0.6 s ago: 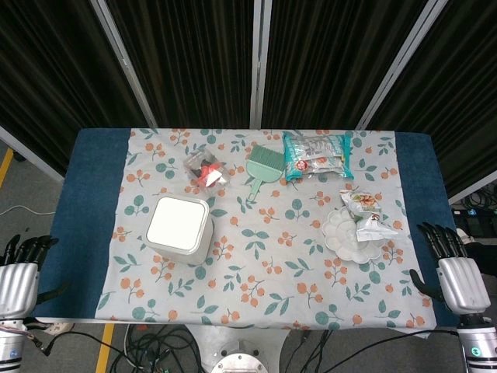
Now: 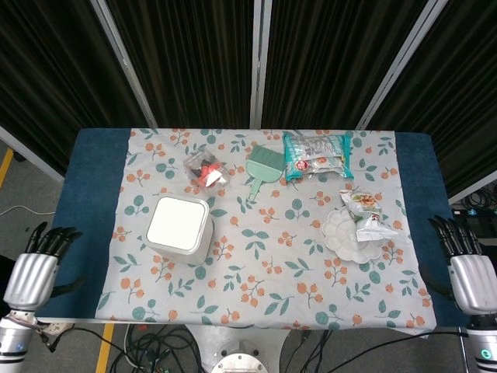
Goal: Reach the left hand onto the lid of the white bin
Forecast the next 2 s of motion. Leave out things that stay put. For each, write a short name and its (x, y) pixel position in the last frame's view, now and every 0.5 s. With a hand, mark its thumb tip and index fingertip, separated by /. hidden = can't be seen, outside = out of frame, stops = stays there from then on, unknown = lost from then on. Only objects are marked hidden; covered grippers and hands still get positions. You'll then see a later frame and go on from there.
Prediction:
white bin lid: (178, 223) (178, 223) (181, 221) (175, 206) (179, 197)
left robot hand: (85, 279)/(82, 233) (154, 277)/(174, 238) (171, 276)/(195, 240) (132, 255)/(140, 210) (62, 277)/(52, 231)

